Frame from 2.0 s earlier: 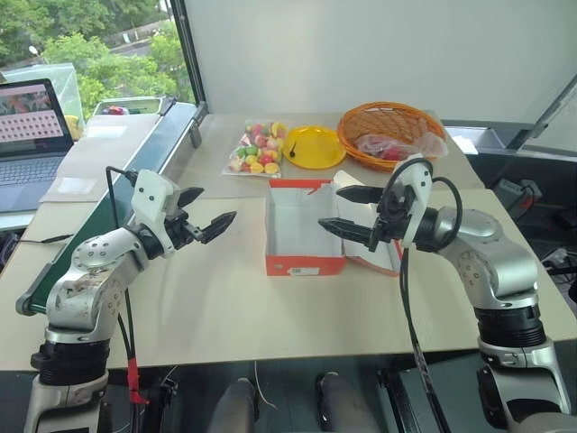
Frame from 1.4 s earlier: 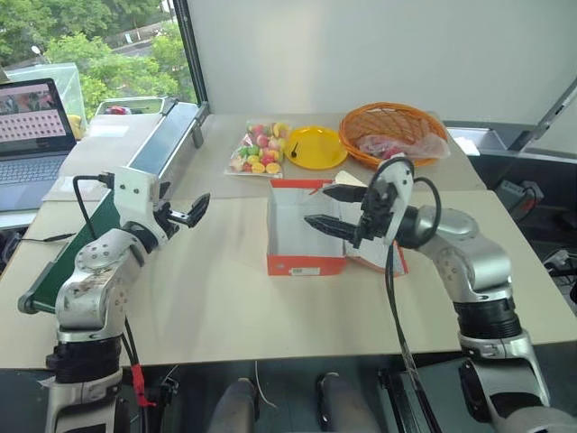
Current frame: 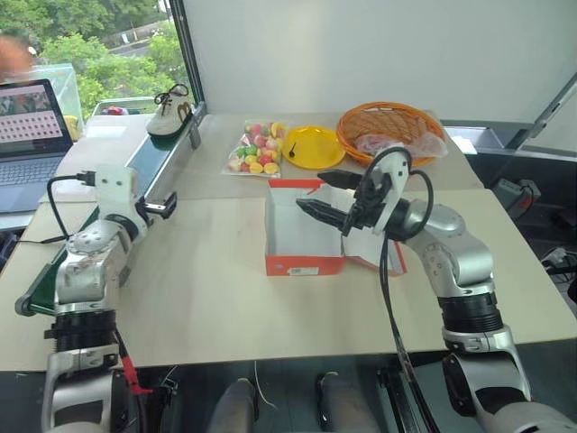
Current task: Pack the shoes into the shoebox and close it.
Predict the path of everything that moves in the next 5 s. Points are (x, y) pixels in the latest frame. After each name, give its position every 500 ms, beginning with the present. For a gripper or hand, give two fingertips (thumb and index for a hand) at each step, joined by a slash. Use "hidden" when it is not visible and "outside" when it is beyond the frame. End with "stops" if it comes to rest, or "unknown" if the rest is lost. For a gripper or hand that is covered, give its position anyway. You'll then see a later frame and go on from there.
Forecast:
white shoe with brown laces: (170, 114) (156, 135) (137, 161) (115, 191) (101, 213) (153, 208) (239, 187) (275, 174) (291, 179) (294, 170) (292, 168)
left gripper: (133, 187)/(175, 192) (105, 174)/(146, 182) (76, 176)/(116, 182) (69, 204)/(107, 209) (77, 221)/(104, 226) (131, 215)/(147, 217) (218, 197)/(231, 198) (252, 183)/(266, 185) (269, 189)/(281, 191) (271, 180)/(284, 183) (265, 179)/(291, 187)
right gripper: (317, 175)/(296, 201) (308, 170)/(288, 198) (307, 171)/(286, 199) (306, 172)/(286, 200) (306, 174)/(287, 203) (304, 185)/(283, 209) (298, 198)/(278, 210) (299, 193)/(284, 197) (300, 176)/(288, 180) (303, 168)/(294, 171) (302, 168)/(294, 170)

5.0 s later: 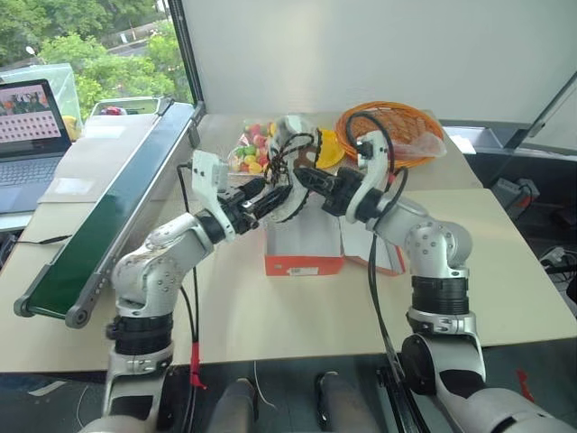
white shoe with brown laces: (292, 168) (314, 194) (328, 213) (332, 219) (327, 221) (322, 225) stops
white shoe with brown laces: hidden hidden hidden hidden hidden hidden (79, 78) (166, 112) (150, 133) (130, 159) (132, 170)
orange shoebox: (306, 227) (306, 227) (314, 225) (320, 223) (319, 225) (311, 231) stops
hinged orange shoebox lid: (370, 224) (370, 224) (381, 227) (389, 228) (386, 227) (376, 226) stops
left gripper: (265, 179)/(291, 187) (265, 203)/(287, 214) (273, 215)/(295, 225) (275, 220)/(298, 229) (271, 217)/(294, 226) (235, 203)/(263, 213) (162, 188)/(201, 198) (111, 189)/(151, 195) (62, 191)/(105, 193) (67, 214)/(105, 216) (87, 210)/(120, 212)
right gripper: (302, 168)/(294, 170) (322, 182)/(317, 189) (333, 195)/(328, 202) (335, 200)/(326, 212) (323, 189)/(310, 204) (308, 166)/(295, 182) (302, 160)/(283, 190) (286, 166)/(264, 196) (287, 167)/(264, 193) stops
human hand: outside outside outside outside outside outside (60, 69)/(75, 58) (127, 64)/(139, 43) outside outside outside

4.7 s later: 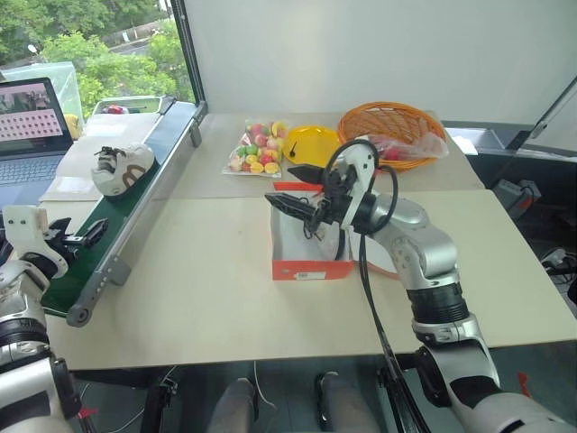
white shoe with brown laces: (123, 170) (139, 170) (155, 171) (189, 169) (249, 164) (271, 164) (278, 166) (297, 177) (319, 199) (313, 215) (307, 233)
left gripper: (71, 217)/(108, 219) (98, 205)/(129, 207) (124, 192)/(149, 195) (165, 183)/(186, 186) (227, 181)/(247, 181) (249, 183)/(268, 183) (254, 192)/(279, 193) (246, 203)/(279, 215) (231, 209)/(255, 240) (227, 218)/(244, 254) (226, 224)/(245, 260)
right gripper: (288, 170)/(264, 196) (289, 168)/(266, 188) (291, 166)/(267, 180) (294, 165)/(272, 173) (298, 165)/(281, 167) (297, 164)/(283, 166) (298, 162)/(286, 163) (316, 170)/(307, 172) (334, 186)/(327, 191) (326, 199)/(319, 205) (320, 214)/(308, 224)

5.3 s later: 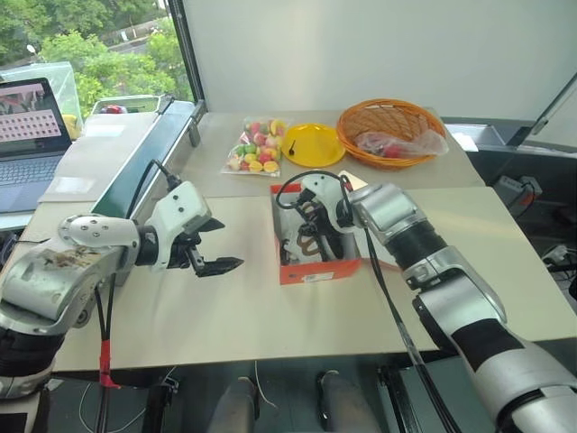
hinged orange shoebox lid: (376, 222) (376, 222) (376, 222) (376, 222) (376, 222) (376, 222) (383, 214) (312, 222) (307, 223) (302, 226) (307, 223)
left gripper: (225, 226)/(243, 262) (229, 216)/(248, 253) (239, 196)/(256, 234) (247, 185)/(263, 224) (243, 185)/(258, 225) (255, 176)/(268, 219) (253, 176)/(265, 218) (252, 176)/(265, 219) (246, 178)/(261, 219) (246, 182)/(262, 225) (245, 207)/(259, 249)
right gripper: (317, 215)/(300, 229) (337, 217)/(318, 232) (388, 231)/(364, 243) (394, 271)/(380, 272) (389, 288)/(381, 289) (377, 272)/(371, 272) (381, 255)/(375, 256) (334, 234)/(327, 235) (298, 215)/(293, 220) (291, 214)/(287, 219) (321, 204)/(307, 234)

